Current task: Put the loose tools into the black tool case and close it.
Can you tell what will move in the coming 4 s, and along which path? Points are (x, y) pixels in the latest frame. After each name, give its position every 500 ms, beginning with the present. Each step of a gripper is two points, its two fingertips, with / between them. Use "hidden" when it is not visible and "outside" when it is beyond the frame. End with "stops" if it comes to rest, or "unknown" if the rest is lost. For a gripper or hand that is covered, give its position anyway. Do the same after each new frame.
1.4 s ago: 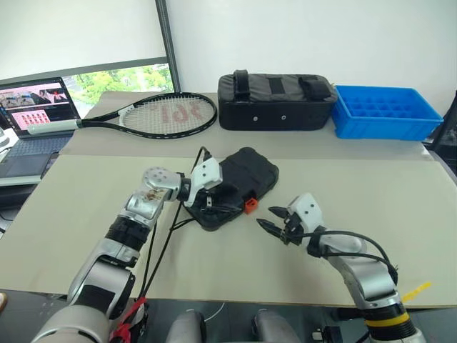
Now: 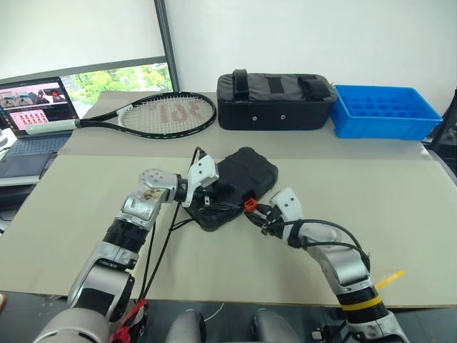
left gripper: (236, 188)/(241, 208) (236, 188)/(241, 208) (235, 188)/(240, 208) (236, 188)/(241, 208) (236, 188)/(241, 208) (234, 188)/(239, 207) (212, 195)/(220, 212) (178, 206)/(189, 221) (156, 217)/(173, 232)
right gripper: (253, 206)/(244, 212) (256, 205)/(247, 212) (254, 201)/(245, 209) (262, 198)/(249, 210) (258, 203)/(251, 208) (254, 200)/(250, 204) (272, 198)/(264, 206) (305, 197)/(291, 213) (330, 199)/(313, 219)

